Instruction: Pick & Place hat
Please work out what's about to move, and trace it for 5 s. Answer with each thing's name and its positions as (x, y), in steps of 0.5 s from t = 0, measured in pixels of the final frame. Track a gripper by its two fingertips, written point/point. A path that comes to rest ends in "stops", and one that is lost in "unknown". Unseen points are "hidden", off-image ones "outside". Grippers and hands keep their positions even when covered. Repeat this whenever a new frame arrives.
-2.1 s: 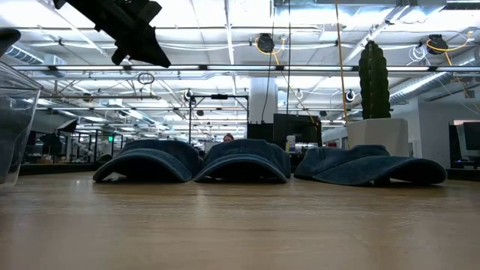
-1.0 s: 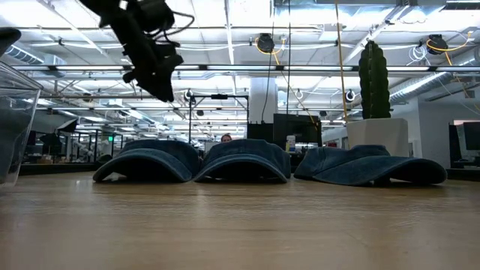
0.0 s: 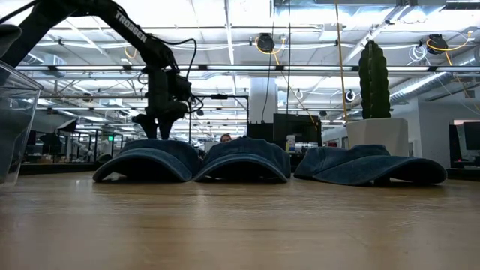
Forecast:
dark baseball cap: hidden hidden hidden hidden hidden hidden (190, 96) (187, 24) (147, 6) hidden hidden
robot's left gripper: (153, 141)/(164, 139) (152, 138)/(159, 136) (167, 139)/(171, 140) (162, 150)/(167, 151) (164, 150)/(165, 150) (175, 134)/(175, 134) (195, 78)/(195, 78) outside outside outside outside

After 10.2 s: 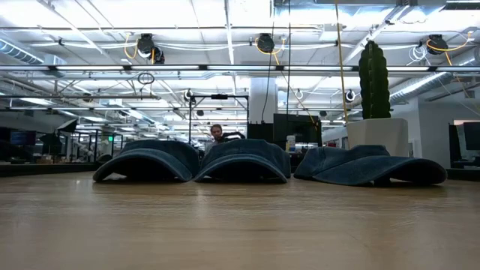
clear plastic bin: hidden hidden hidden hidden (13, 116) (13, 116) (11, 111) (5, 101) (3, 103) (3, 109) (5, 121)
robot's left gripper: outside outside outside outside outside outside outside (3, 84)/(2, 84) outside outside outside

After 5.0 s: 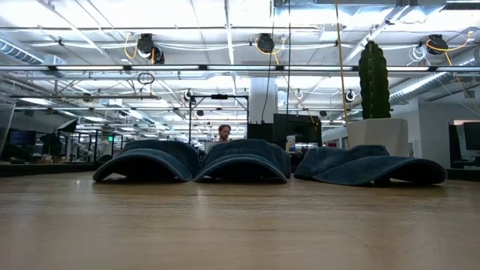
dark baseball cap: hidden hidden (2, 73) (3, 83) (3, 93) (3, 97) stops
robot's left gripper: outside outside outside outside outside outside (227, 14)/(227, 14) (165, 72)/(163, 69) (163, 130)/(160, 129) (157, 148)/(154, 149) (150, 134)/(146, 132)

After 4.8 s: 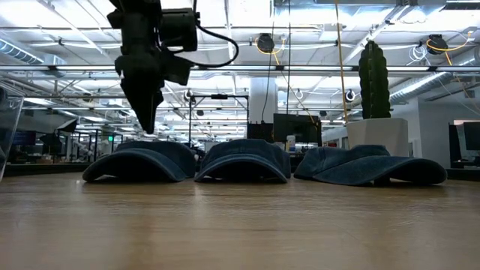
blue denim cap: (143, 162) (143, 162) (144, 163) (153, 140) (169, 102) (198, 82) (228, 62) (249, 43) (240, 24) (231, 6) (232, 5)
robot's left gripper: (150, 133)/(147, 130) (154, 144)/(151, 145) (154, 149)/(151, 149) (154, 148)/(154, 148) (169, 84)/(169, 84) (175, 22)/(175, 22) (225, 60)/(225, 60) (228, 19)/(228, 19) outside outside outside

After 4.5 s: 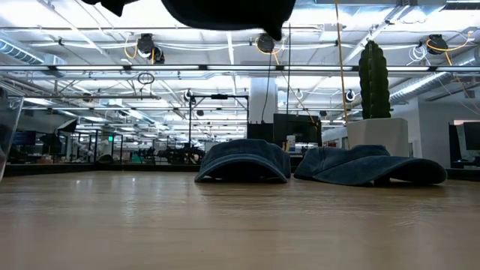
blue denim cap: (231, 6) (232, 5) (232, 4) (230, 5) (229, 9) (229, 10) (228, 11) (227, 11) (217, 17) (279, 33) hidden

